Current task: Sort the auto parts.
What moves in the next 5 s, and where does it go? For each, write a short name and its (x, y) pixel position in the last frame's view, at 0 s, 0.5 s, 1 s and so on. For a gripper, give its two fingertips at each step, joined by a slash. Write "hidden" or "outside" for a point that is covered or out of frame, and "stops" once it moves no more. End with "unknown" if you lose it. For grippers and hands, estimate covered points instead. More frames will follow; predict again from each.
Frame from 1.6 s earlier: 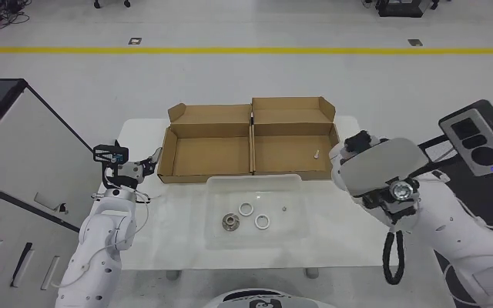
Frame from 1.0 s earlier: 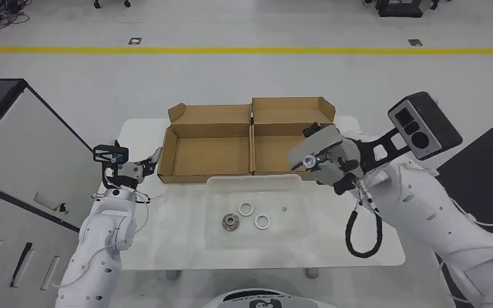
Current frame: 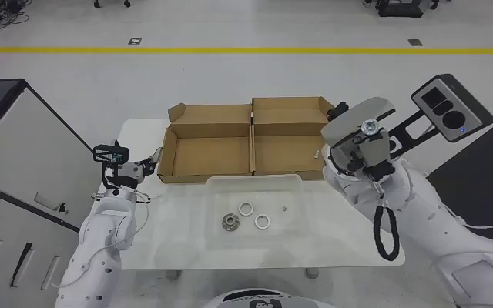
short silver bolt: (370, 127) (363, 134) (356, 140) (352, 144) (332, 143) (312, 121) (299, 101) (293, 105) (287, 109) hidden hidden
robot's right gripper: (357, 122)/(356, 120) (302, 133)/(301, 132) (329, 140)/(328, 138) (340, 137)/(339, 135) (340, 137)/(339, 135) (302, 99)/(302, 98) (294, 98)/(294, 98) (291, 107)/(291, 107) (288, 107)/(288, 107) (299, 128)/(299, 128) (302, 131)/(302, 131)

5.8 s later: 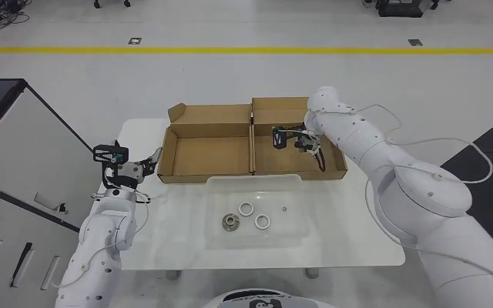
robot's right gripper: (302, 148)/(302, 148) (302, 155)/(302, 155) (303, 160)/(302, 155) (301, 165)/(300, 132) (288, 151)/(285, 115) (283, 153)/(279, 116) (276, 153)/(273, 115) (263, 162)/(260, 119) (270, 182)/(273, 136) (271, 190)/(274, 145) (273, 199)/(277, 150)

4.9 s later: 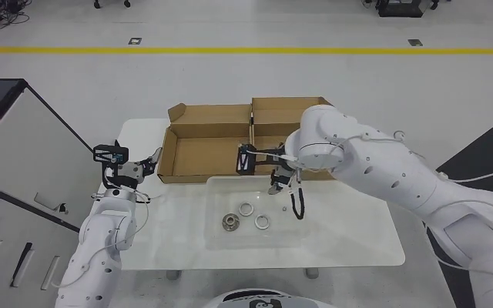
short silver bolt: (284, 209) hidden hidden hidden hidden hidden hidden hidden hidden hidden (273, 192)
robot's right gripper: (272, 197)/(275, 150) (279, 217)/(284, 168) (284, 233)/(287, 187) (282, 228)/(284, 195) (282, 220)/(284, 200) (283, 218)/(286, 199) (283, 216)/(287, 200) (285, 211)/(287, 202) (280, 203)/(280, 202) (283, 208)/(283, 208) (277, 190)/(276, 190)

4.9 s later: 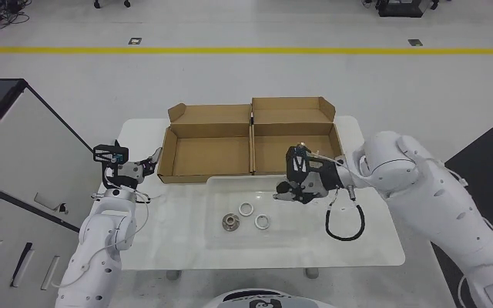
short silver bolt: (274, 196) (269, 179) (262, 177) (277, 177) (293, 178) (316, 177) (367, 177) (343, 174) (320, 166) (316, 156) (288, 155)
robot's right gripper: (276, 195)/(276, 194) (270, 176)/(269, 176) (262, 174)/(261, 173) (260, 174)/(260, 173) (271, 172)/(270, 171) (319, 170)/(318, 169) (357, 181)/(355, 180) (334, 171)/(333, 170) (282, 167)/(281, 166) (339, 152)/(337, 152) (267, 156)/(266, 156)

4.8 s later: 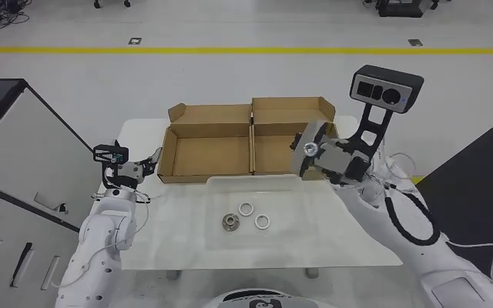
short silver bolt: (310, 149) (253, 163) (307, 145) (324, 137) (324, 137) (316, 116) (293, 83) (282, 80) (284, 97) (285, 111) (288, 129)
robot's right gripper: (302, 150)/(301, 149) (250, 163)/(250, 162) (305, 141)/(304, 141) (311, 140)/(310, 140) (311, 140)/(310, 140) (307, 137)/(306, 137) (291, 81)/(291, 81) (274, 79)/(275, 78) (287, 97)/(287, 96) (287, 111)/(288, 111) (291, 130)/(291, 130)

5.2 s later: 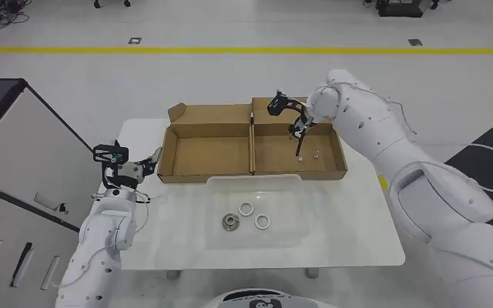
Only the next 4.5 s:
short silver bolt: (290, 137) (290, 144) (289, 151) (288, 158) stops
robot's right gripper: (293, 136)/(294, 136) (293, 146)/(293, 146) (289, 152)/(289, 152) (291, 158)/(291, 157) (292, 160)/(293, 159) (279, 162)/(295, 141) (271, 142)/(289, 118) (269, 134)/(278, 107) (324, 159)/(313, 127) (375, 161)/(348, 134)

